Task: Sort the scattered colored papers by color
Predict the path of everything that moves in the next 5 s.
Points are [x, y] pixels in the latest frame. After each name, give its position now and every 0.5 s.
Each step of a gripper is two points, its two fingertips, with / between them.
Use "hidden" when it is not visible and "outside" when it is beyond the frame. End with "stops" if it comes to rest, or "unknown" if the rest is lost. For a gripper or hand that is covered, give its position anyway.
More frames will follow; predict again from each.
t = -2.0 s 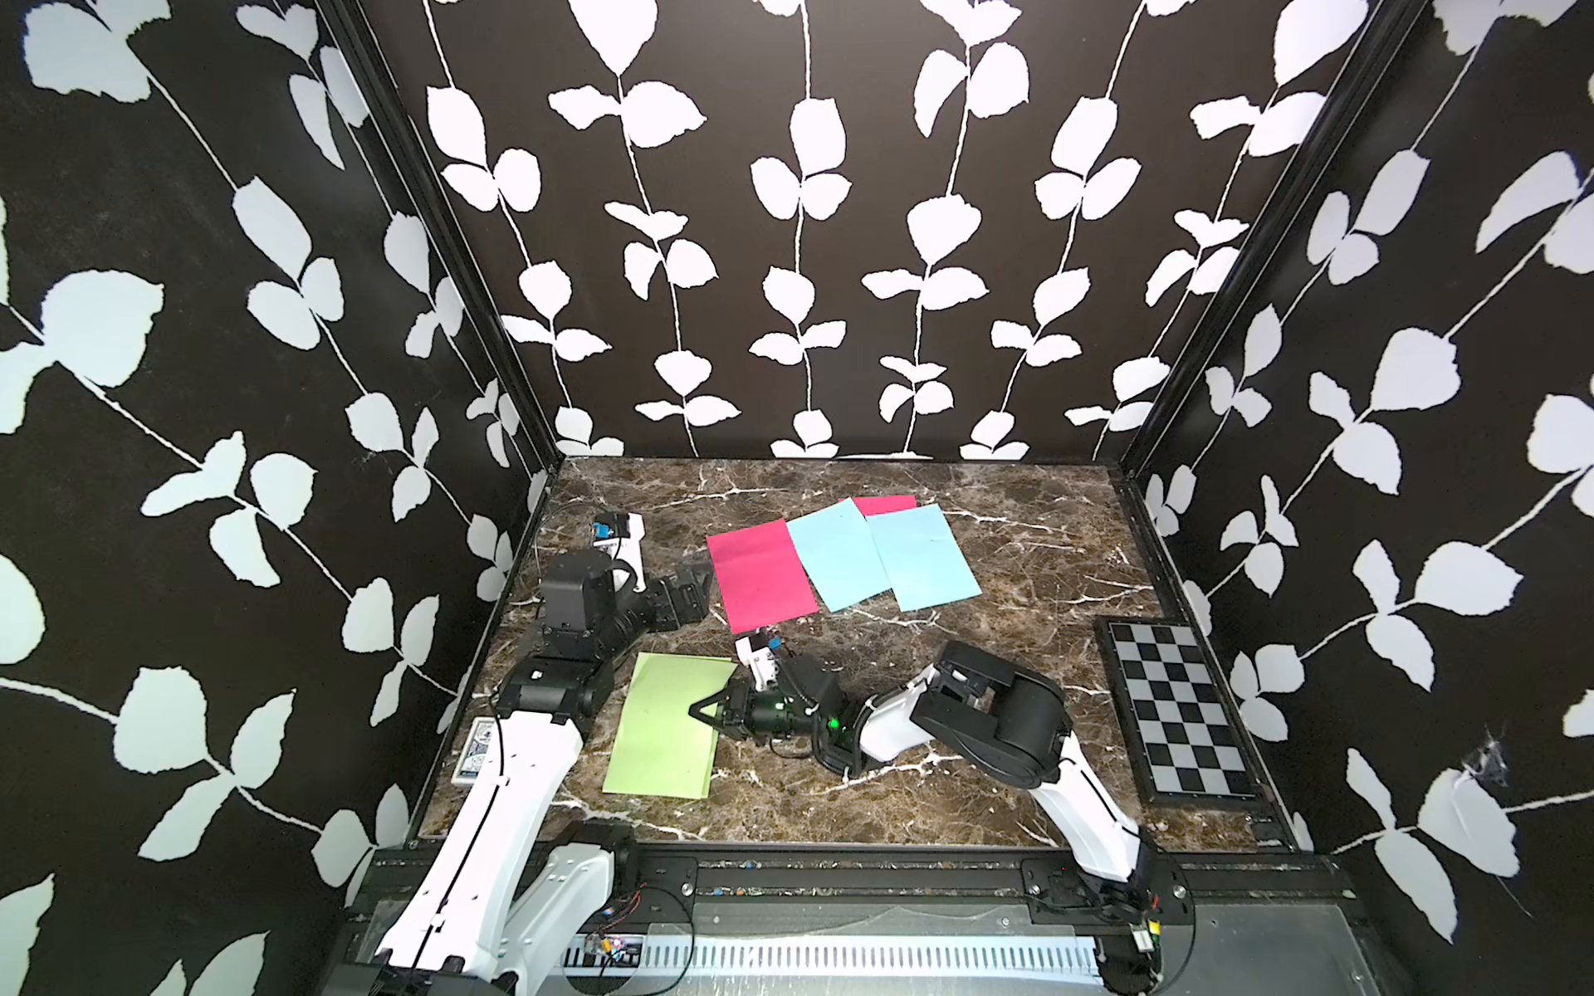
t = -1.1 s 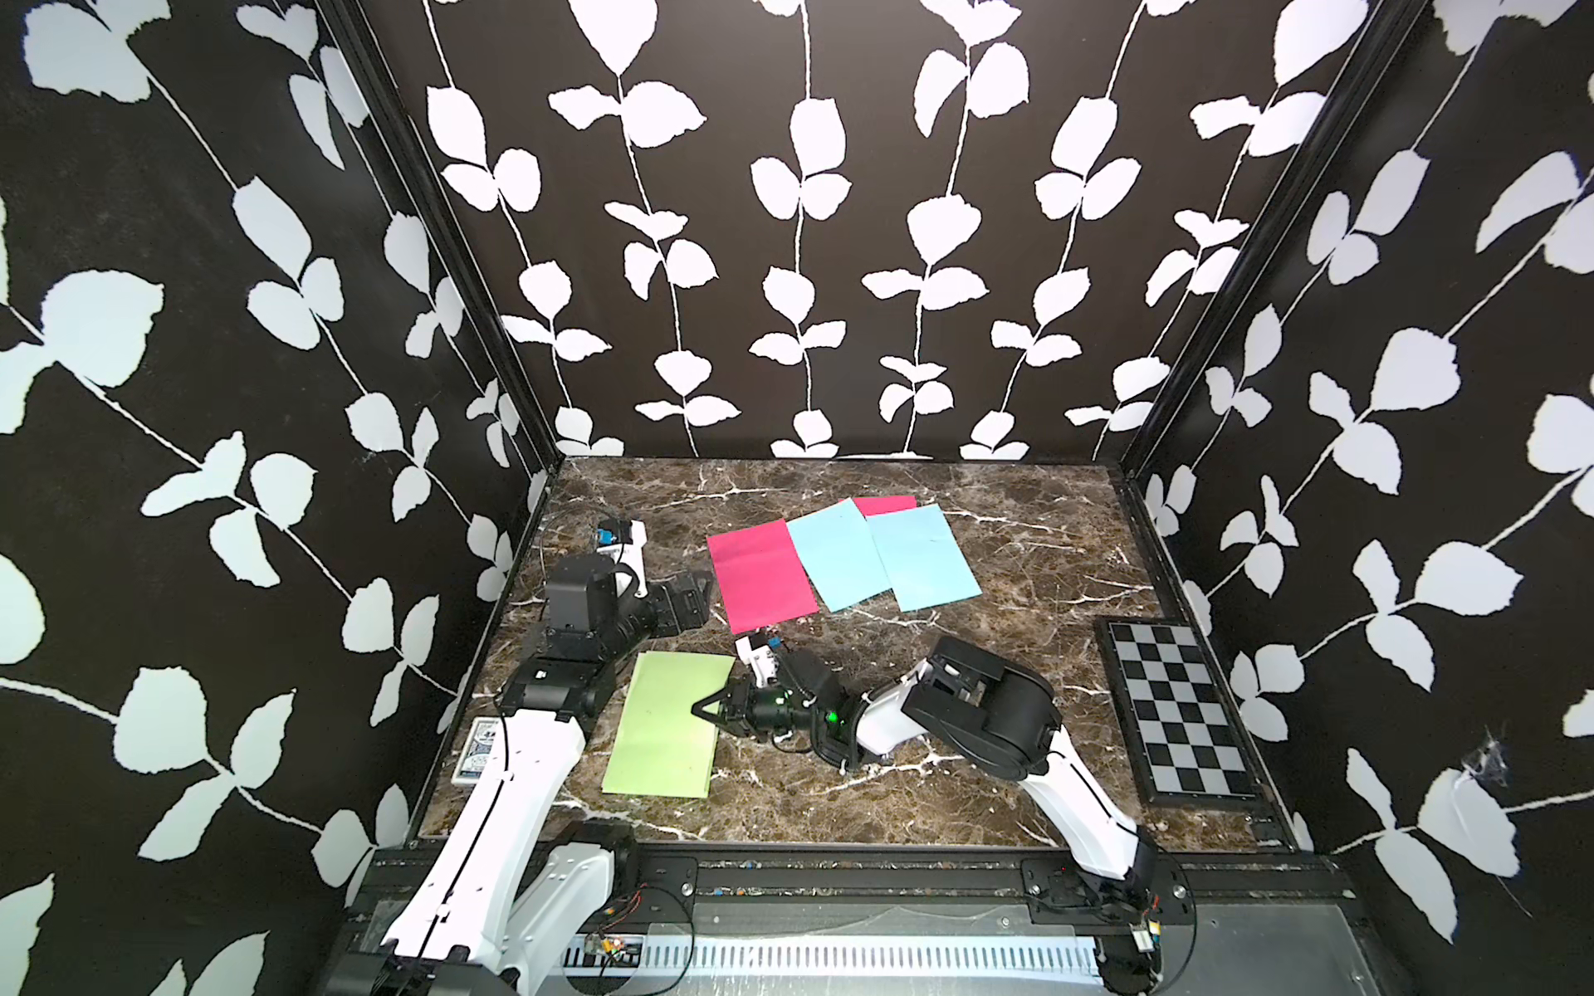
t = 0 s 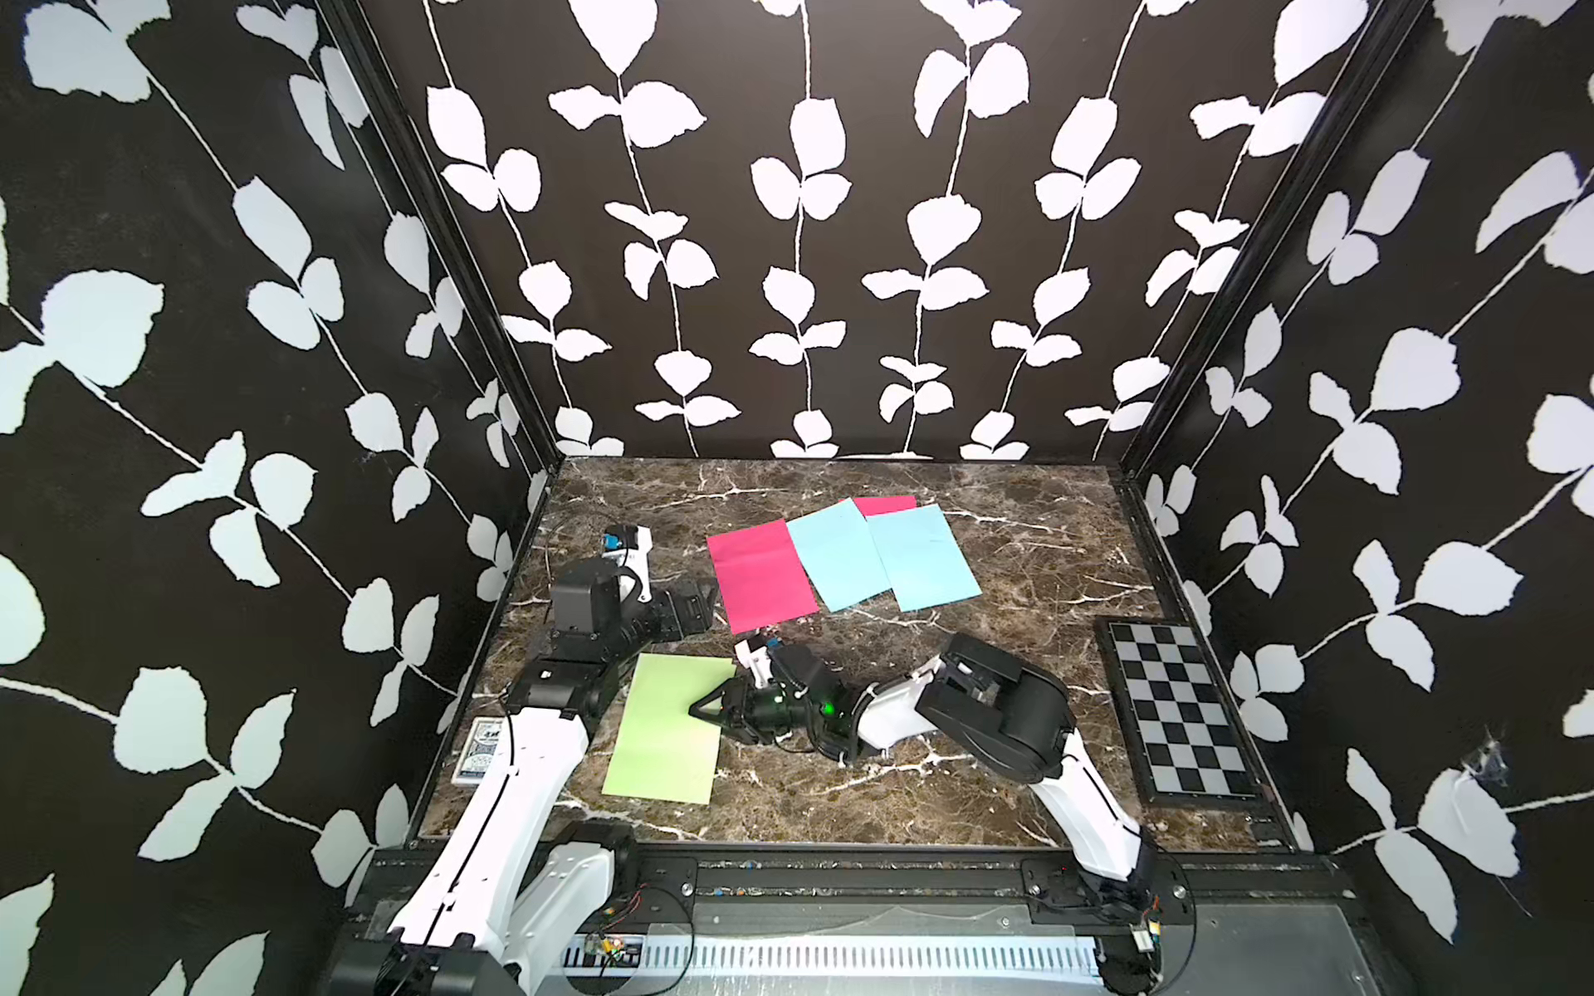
robot's left gripper: [658, 591]/[715, 583] [659, 594]/[715, 586] [658, 596]/[715, 588] [659, 598]/[715, 589] [662, 596]/[717, 588] [662, 596]/[717, 588] [663, 598]/[717, 590] [664, 599]/[718, 591] [694, 578]/[739, 566] [783, 540]/[819, 525] [852, 531]/[883, 513]
robot's right gripper: [690, 710]/[704, 722] [697, 707]/[715, 719] [692, 703]/[711, 716] [692, 707]/[713, 721] [697, 707]/[723, 723] [697, 707]/[724, 722] [689, 699]/[718, 713] [715, 708]/[747, 720] [820, 618]/[859, 626] [889, 566]/[925, 583] [918, 544]/[948, 566]

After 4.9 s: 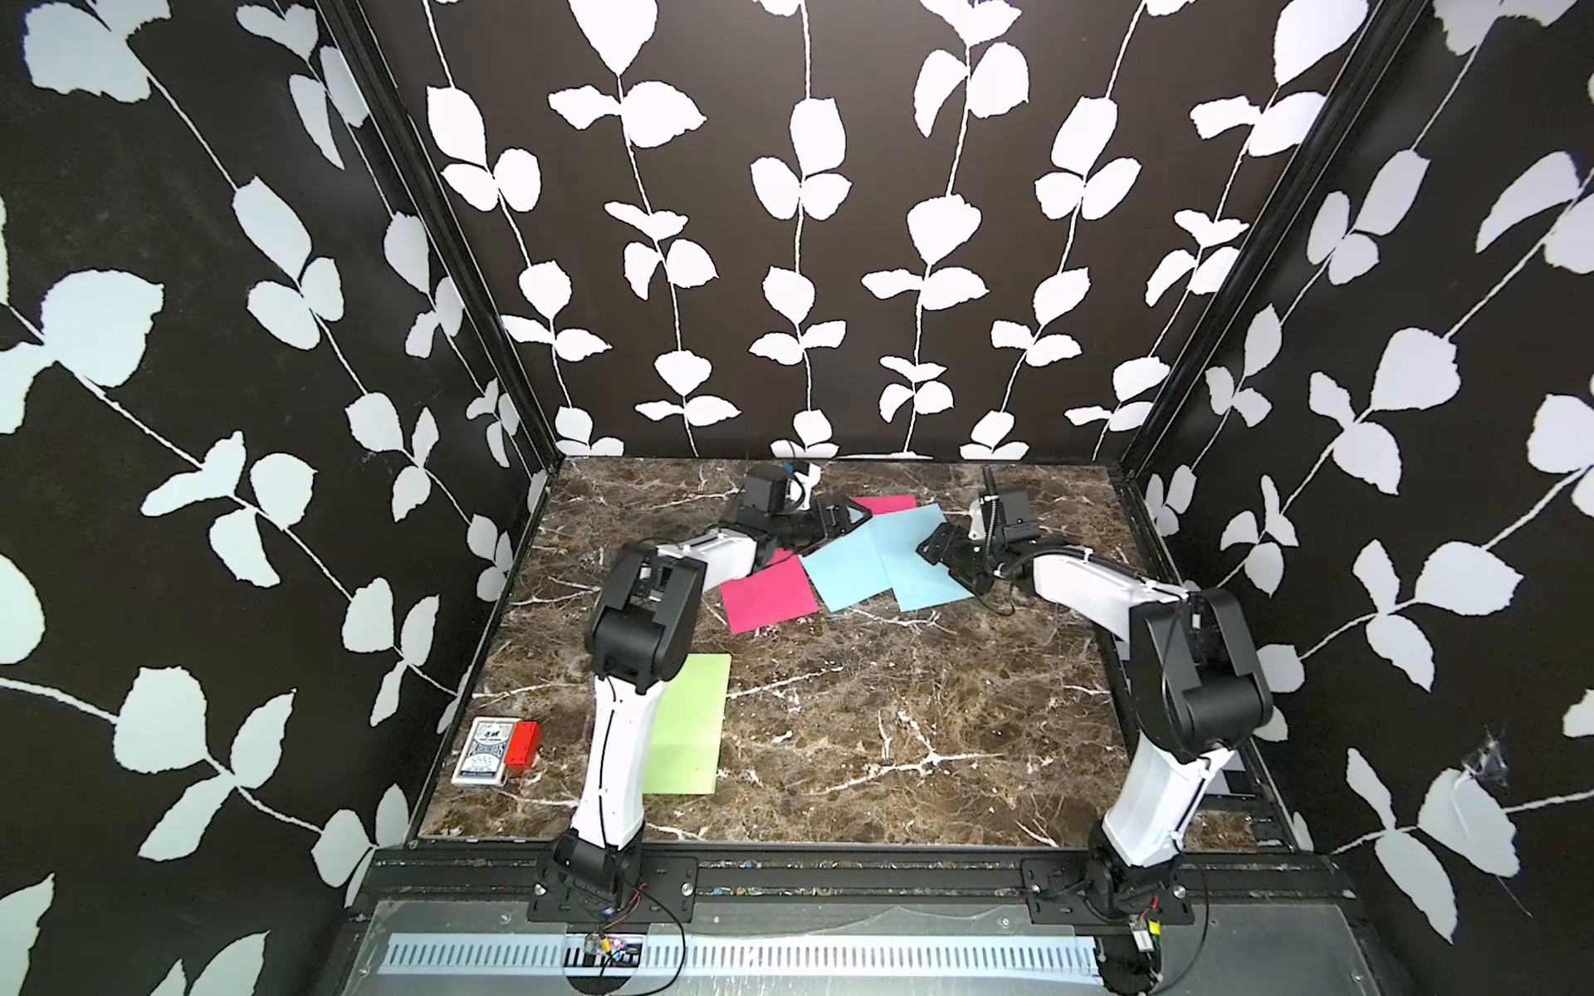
light blue paper: [921, 558] [921, 558] [921, 557] [919, 552] [918, 549] [917, 545] [917, 543] [926, 543] [928, 520] [908, 546] [913, 538]
robot's left gripper: [840, 532]/[871, 514] [867, 523]/[897, 505] [869, 541]/[902, 521] [874, 550]/[906, 526] [884, 548]/[912, 525] [895, 542]/[907, 532] [902, 540]/[903, 539] [904, 543]/[905, 543] [895, 517]/[895, 517] [871, 546]/[871, 546] [877, 537]/[877, 538]
robot's right gripper: [917, 549]/[948, 570] [921, 549]/[950, 571] [924, 553]/[952, 575] [920, 550]/[948, 572] [917, 548]/[944, 571] [917, 547]/[943, 570] [914, 546]/[941, 569] [929, 517]/[958, 540] [965, 514]/[992, 534] [959, 531]/[974, 545] [947, 544]/[952, 551]

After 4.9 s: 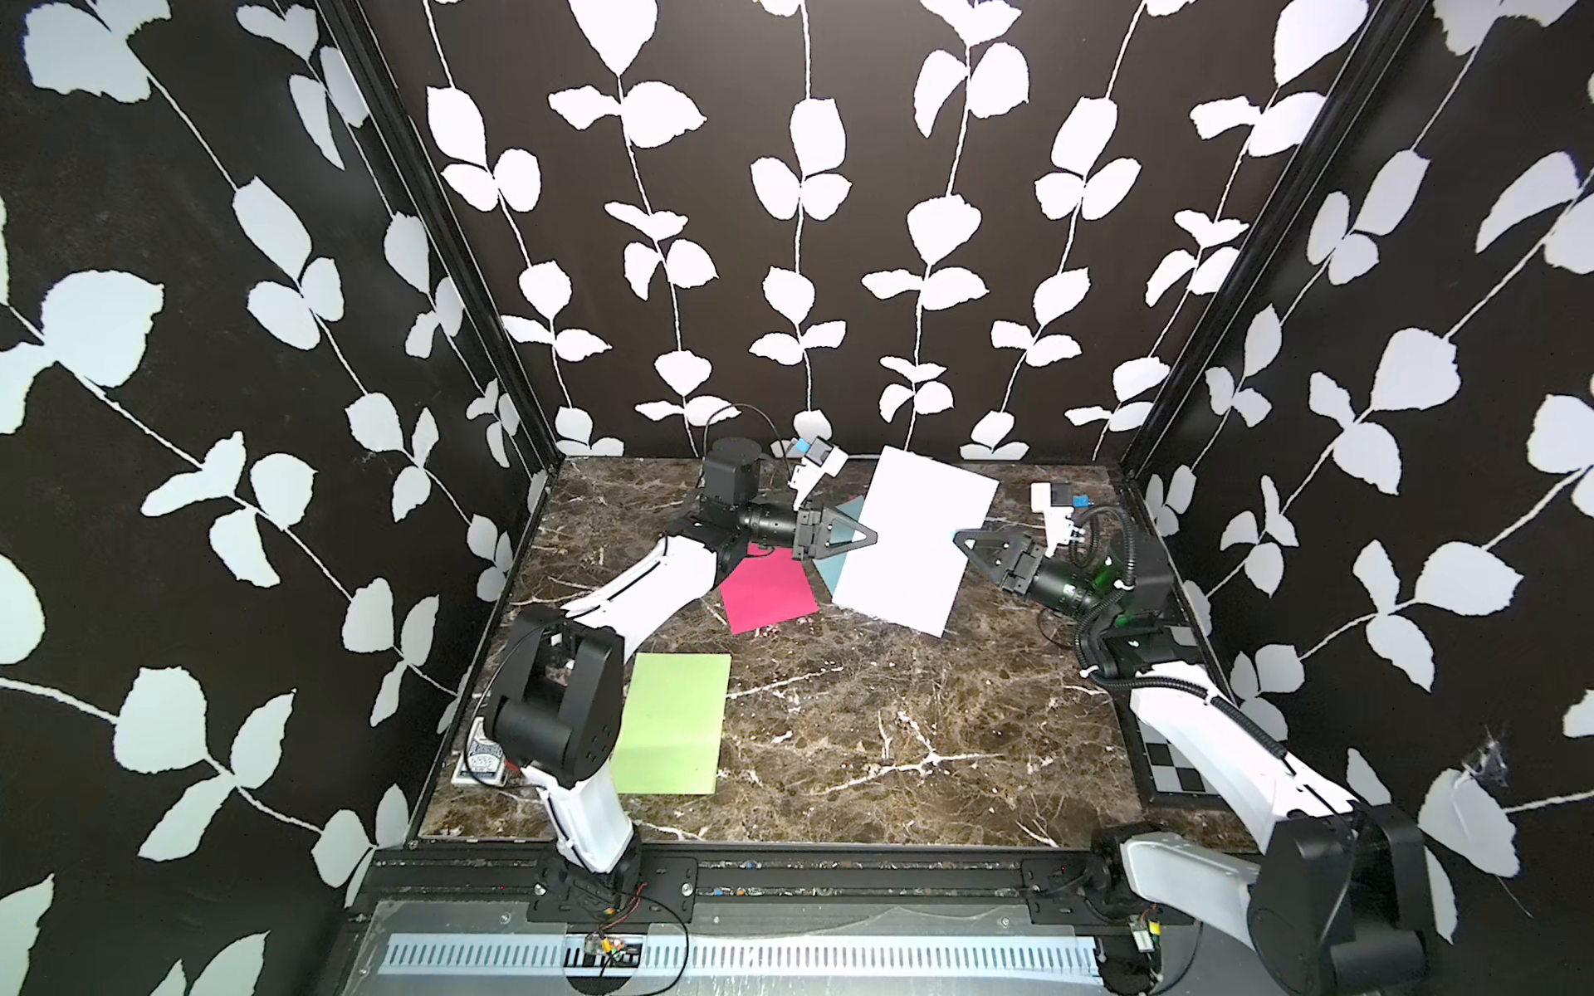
light blue paper: [912, 540] [919, 530] [912, 537] [881, 572] [826, 625] [805, 673] [794, 709] [794, 721] stops
robot's left gripper: [875, 539]/[876, 539] [880, 527]/[880, 528] [879, 532]/[879, 533] [812, 503]/[823, 503] [762, 502]/[784, 502] [750, 519]/[774, 518] [747, 523]/[770, 521] [744, 523]/[768, 521] [746, 525]/[769, 524] [757, 528]/[780, 520] [818, 539]/[836, 528]
robot's right gripper: [954, 538]/[960, 546] [937, 562]/[940, 565] [934, 565]/[935, 565] [911, 581]/[912, 581] [829, 658]/[830, 659] [816, 699]/[818, 701] [816, 725]/[817, 726] [816, 736]/[824, 742] [818, 731]/[848, 747] [860, 675]/[902, 686] [876, 558]/[913, 573]

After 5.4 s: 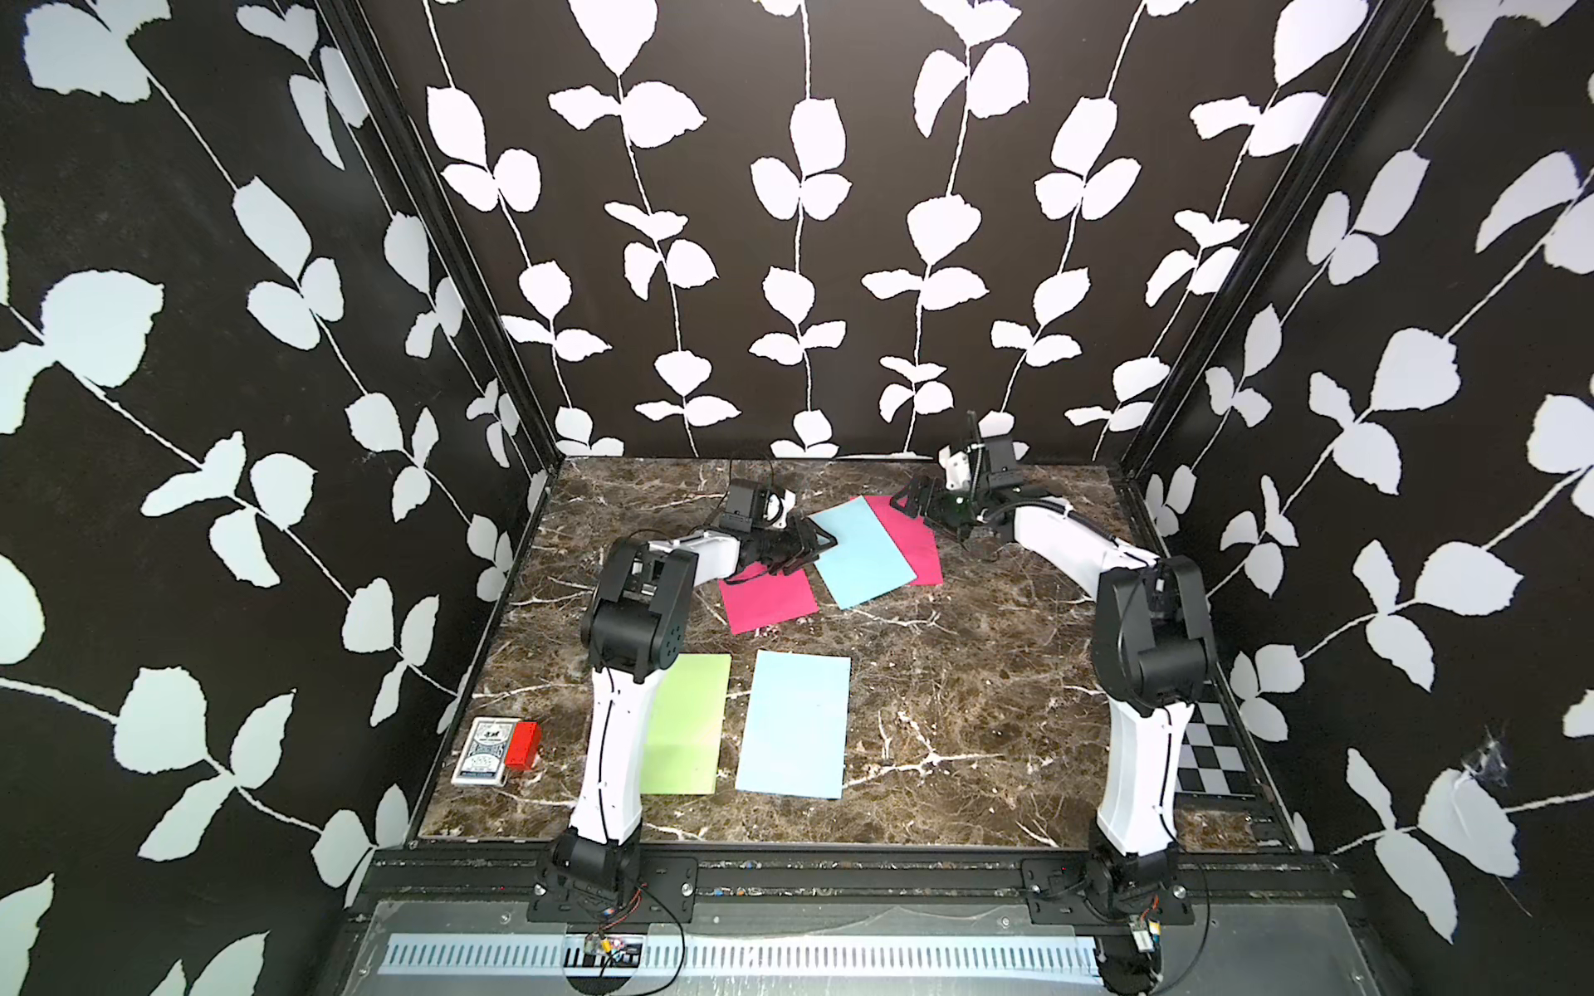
robot's left gripper: [821, 555]/[838, 542] [822, 552]/[839, 539] [824, 551]/[841, 538] [827, 548]/[844, 535] [829, 543]/[846, 530] [826, 544]/[845, 531] [805, 508]/[825, 499] [803, 532]/[823, 522] [809, 531]/[824, 522] stops
robot's right gripper: [889, 502]/[921, 520] [879, 517]/[908, 536] [875, 518]/[898, 536] [872, 525]/[885, 538] [877, 542]/[880, 545] [880, 533]/[881, 534] [883, 514]/[884, 515] [869, 526]/[870, 527] stops

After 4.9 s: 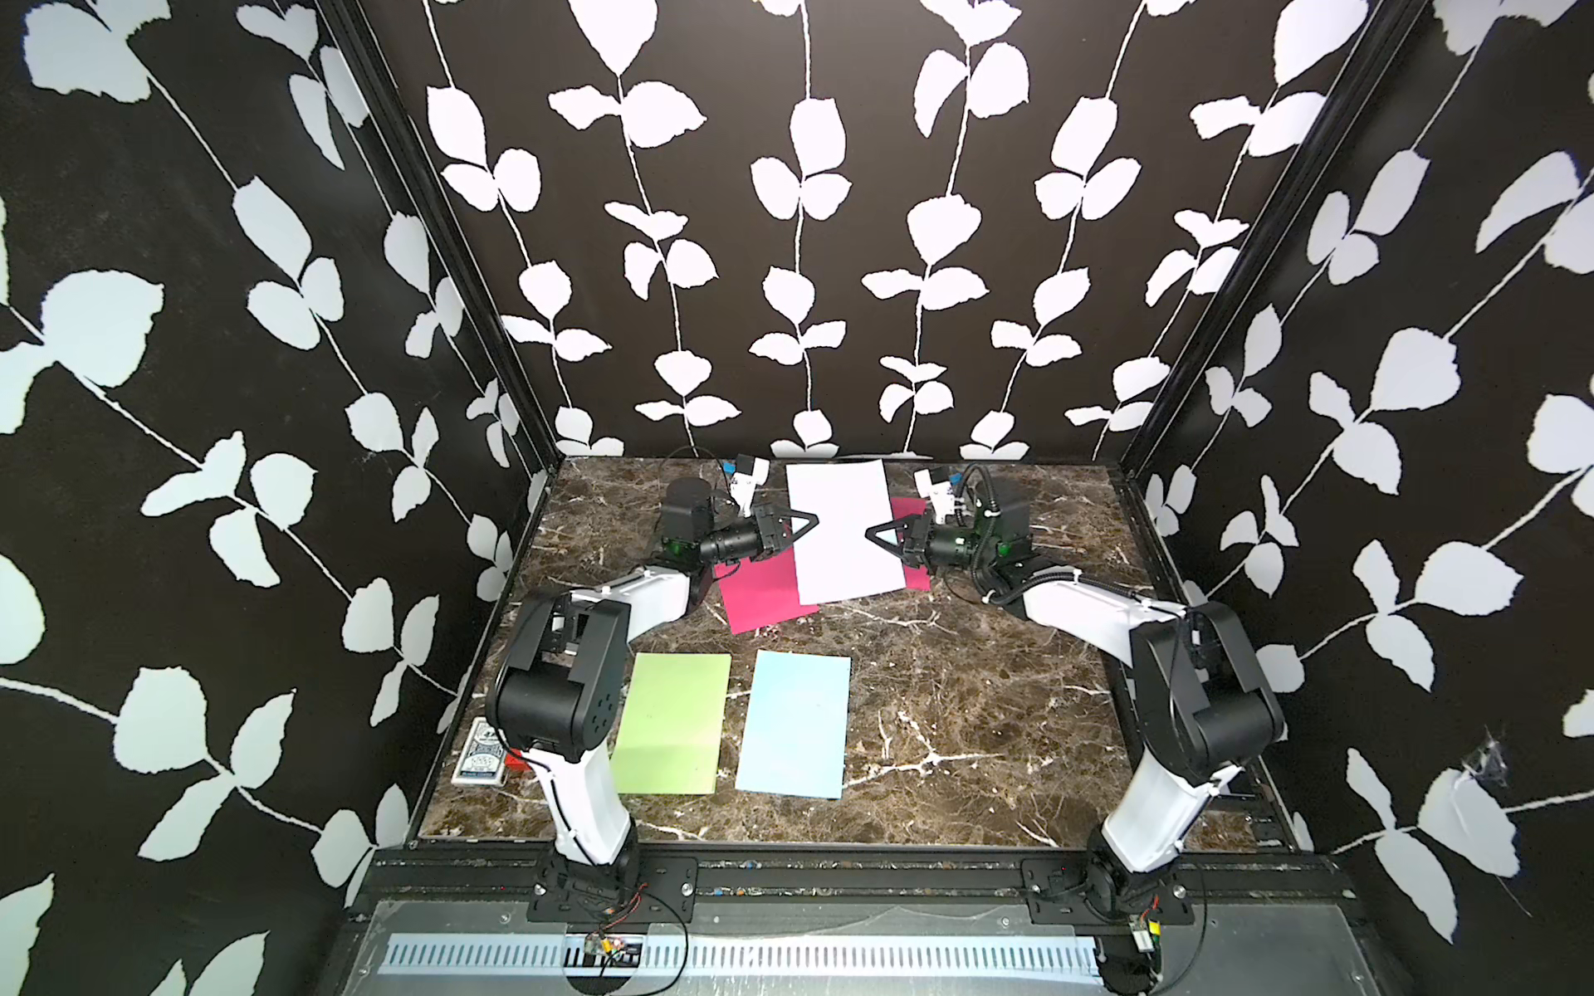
light blue paper: [844, 533] [844, 535] [844, 541] [844, 547] [855, 559] [838, 626] [809, 685] [792, 712] [789, 721] stops
robot's left gripper: [816, 522]/[817, 521] [819, 523]/[820, 522] [821, 526]/[822, 526] [822, 530]/[823, 530] [811, 526]/[818, 523] [743, 510]/[765, 505] [718, 536]/[752, 528] [717, 547]/[751, 540] stops
robot's right gripper: [865, 534]/[866, 535] [865, 535]/[869, 540] [870, 545]/[871, 547] [870, 551]/[871, 552] [875, 557]/[876, 558] [859, 633]/[860, 633] [810, 686]/[811, 687] [805, 705]/[807, 706] [811, 718]/[813, 719] stops

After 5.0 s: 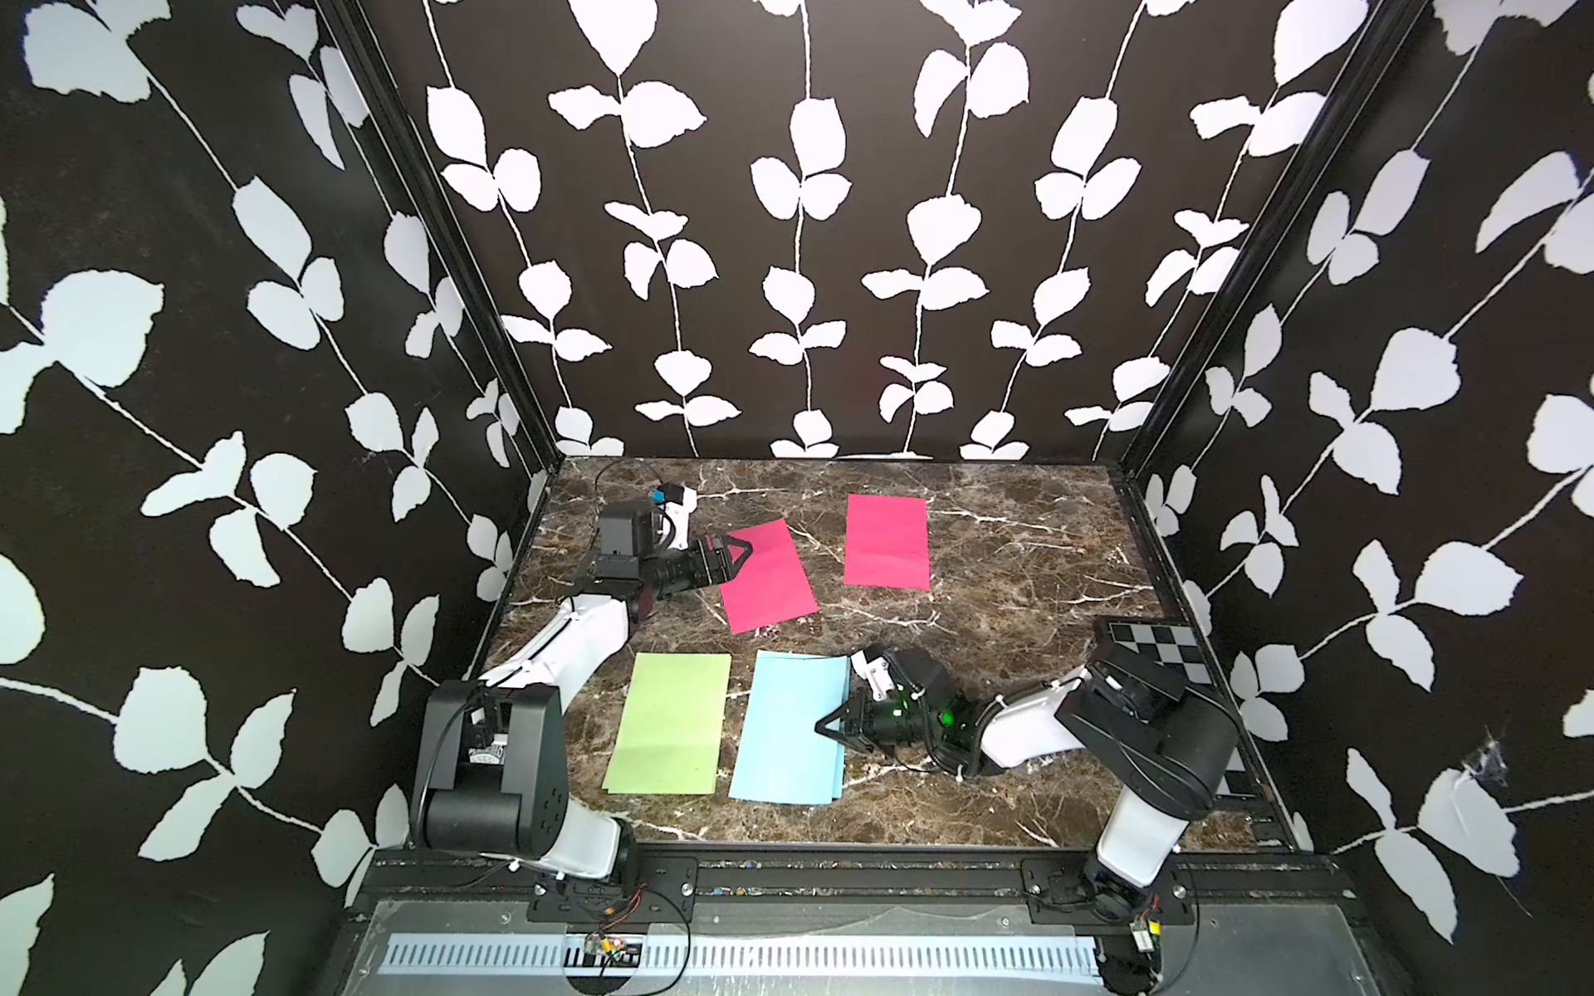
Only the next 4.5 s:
robot's left gripper: [716, 556]/[750, 548] [720, 561]/[752, 553] [720, 564]/[753, 555] [724, 567]/[755, 559] [725, 568]/[756, 560] [724, 568]/[755, 560] [721, 582]/[751, 567] [710, 588]/[736, 565] [707, 575]/[733, 553] [709, 567]/[734, 545]
robot's right gripper: [817, 728]/[818, 729] [816, 724]/[817, 726] [818, 724]/[823, 729] [821, 716]/[834, 726] [821, 700]/[839, 711] [844, 707]/[864, 717] [831, 625]/[854, 630] [802, 598]/[822, 604] [790, 591]/[809, 599] [777, 594]/[796, 601]

